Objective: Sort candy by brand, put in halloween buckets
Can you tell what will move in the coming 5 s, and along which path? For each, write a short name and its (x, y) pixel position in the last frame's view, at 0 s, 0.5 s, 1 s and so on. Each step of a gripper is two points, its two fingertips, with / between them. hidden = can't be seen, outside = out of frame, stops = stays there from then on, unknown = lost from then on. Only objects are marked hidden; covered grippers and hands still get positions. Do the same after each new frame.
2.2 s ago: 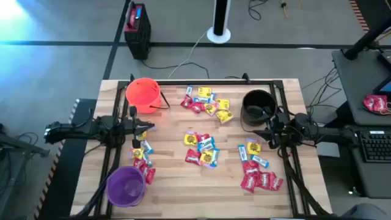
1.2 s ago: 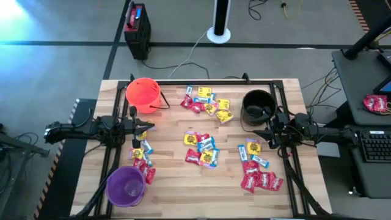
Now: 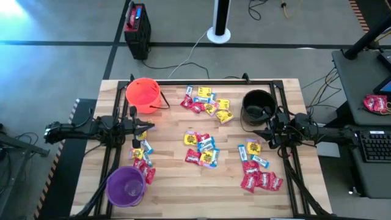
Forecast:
robot's left gripper: (155, 125)/(155, 125) (155, 125)/(155, 125) (154, 123)/(154, 123) (151, 120)/(151, 120) (159, 125)/(159, 125) (160, 125)/(160, 125) (163, 124)/(163, 124) (164, 120)/(164, 120) (161, 117)/(161, 117) (159, 113)/(159, 113) (160, 113)/(160, 113)
robot's right gripper: (249, 132)/(247, 124) (249, 132)/(247, 124) (250, 130)/(247, 123) (241, 124)/(240, 117) (231, 125)/(232, 118) (227, 131)/(228, 124) (218, 136)/(218, 128) (208, 134)/(208, 126) (192, 134)/(192, 126) (190, 135)/(191, 127) (200, 137)/(200, 127)

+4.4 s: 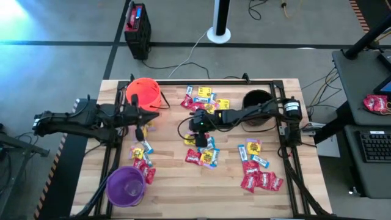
robot's left gripper: (159, 114)/(159, 114) (160, 113)/(160, 113) (161, 114)/(161, 114) (162, 114)/(162, 114) (163, 114)/(163, 114) (165, 114)/(165, 114) (167, 115)/(167, 115) (168, 114)/(168, 114) (168, 114)/(168, 114) (173, 119)/(173, 119) (178, 142)/(178, 142)
robot's right gripper: (191, 135)/(191, 127) (199, 138)/(199, 127) (191, 139)/(192, 129) (191, 140)/(191, 133) (189, 137)/(189, 136) (204, 117)/(204, 116) (260, 97)/(261, 96) (269, 104)/(270, 104) (265, 102)/(272, 100) (242, 105)/(248, 100) (234, 118)/(238, 112)

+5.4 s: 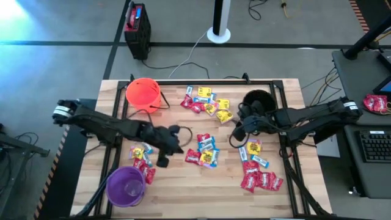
red Skittles packet: (193, 157) (193, 157) (193, 157) (194, 157) (193, 156) (185, 158) (157, 168) (140, 179) (133, 182) stops
robot's left gripper: (184, 154)/(184, 154) (190, 163)/(190, 164) (194, 155)/(191, 165) (193, 153)/(192, 160) (193, 156)/(193, 156) (187, 158)/(187, 159) (153, 170)/(153, 170) (130, 183)/(130, 184) (126, 178)/(126, 182) (125, 178)/(126, 185) (124, 180)/(125, 191)

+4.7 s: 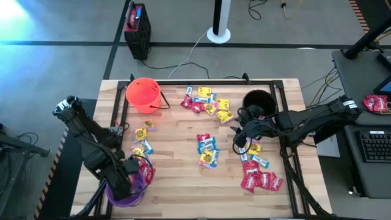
robot's left gripper: (126, 176)/(127, 185) (123, 181)/(126, 191) (152, 163)/(151, 173) (165, 144)/(164, 152) (169, 138)/(170, 145) (169, 131)/(171, 139) (172, 133)/(174, 141) (173, 133)/(175, 141) (179, 141)/(180, 149) (185, 139)/(187, 148) (185, 136)/(187, 146)
robot's right gripper: (231, 127)/(234, 120) (231, 127)/(234, 120) (223, 132)/(226, 125) (213, 141)/(213, 133) (211, 148)/(210, 140) (209, 150)/(208, 143) (209, 147)/(209, 146) (210, 145)/(210, 145) (205, 141)/(205, 141) (200, 140)/(200, 140) (202, 138)/(202, 137)

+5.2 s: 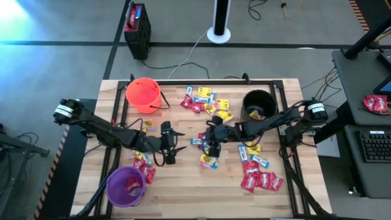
blue and white candy bar: (199, 142) (199, 142) (199, 142) (199, 141) (196, 138) (193, 138) (192, 137) (191, 136) (179, 121) (161, 100) hidden
robot's left gripper: (185, 135)/(187, 146) (185, 135)/(187, 146) (185, 135)/(187, 146) (185, 136)/(187, 147) (186, 138)/(186, 148) (187, 134)/(187, 145) (191, 137)/(191, 143) (191, 140)/(191, 140) (174, 120)/(174, 121) (156, 97)/(156, 97) (146, 91)/(146, 91)
robot's right gripper: (201, 140)/(202, 135) (199, 145)/(199, 136) (199, 144)/(199, 138) (199, 143)/(199, 140) (197, 139)/(197, 135) (193, 141)/(193, 137) (192, 144)/(192, 141) (191, 144)/(193, 138) (202, 129)/(206, 121) stops

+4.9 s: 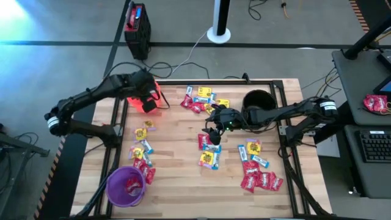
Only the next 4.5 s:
robot's left gripper: (148, 93)/(149, 93) (140, 90)/(140, 90) (140, 90)/(142, 93) (139, 85)/(144, 90) (153, 88)/(158, 95) (166, 110)/(169, 119) (170, 120)/(172, 129) stops
robot's right gripper: (202, 129)/(205, 121) (202, 130)/(205, 121) (202, 130)/(205, 121) (202, 130)/(205, 121) (202, 135)/(204, 126) (215, 157)/(217, 149) (227, 154)/(229, 146) (213, 152)/(214, 144) (213, 150)/(213, 144) (213, 147)/(213, 147)

